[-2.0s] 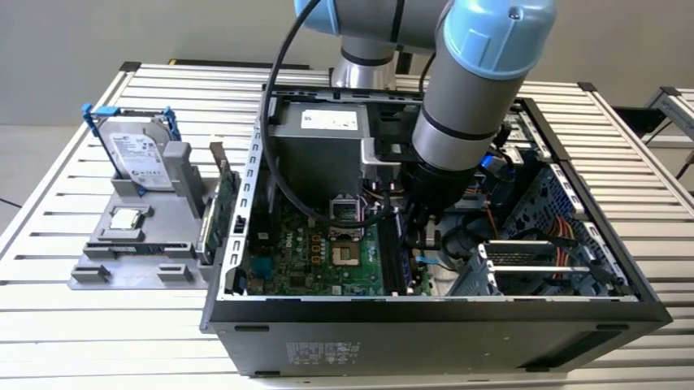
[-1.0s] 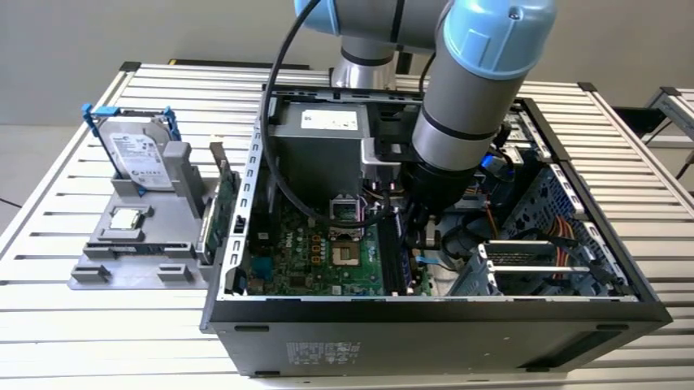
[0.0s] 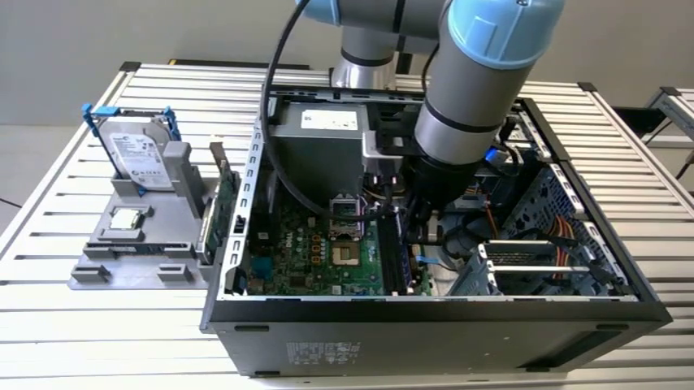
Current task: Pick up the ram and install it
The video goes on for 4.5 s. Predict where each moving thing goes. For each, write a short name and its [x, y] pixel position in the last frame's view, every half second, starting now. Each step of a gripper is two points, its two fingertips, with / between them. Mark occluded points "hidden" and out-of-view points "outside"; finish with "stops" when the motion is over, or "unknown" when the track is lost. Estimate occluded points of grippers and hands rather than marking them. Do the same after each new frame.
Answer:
gripper: [408, 240]/[408, 240] [411, 234]/[411, 234] [413, 228]/[413, 228] [415, 224]/[415, 224] [416, 220]/[416, 220] [417, 217]/[417, 217] [419, 211]/[419, 211] [421, 206]/[421, 206] stops

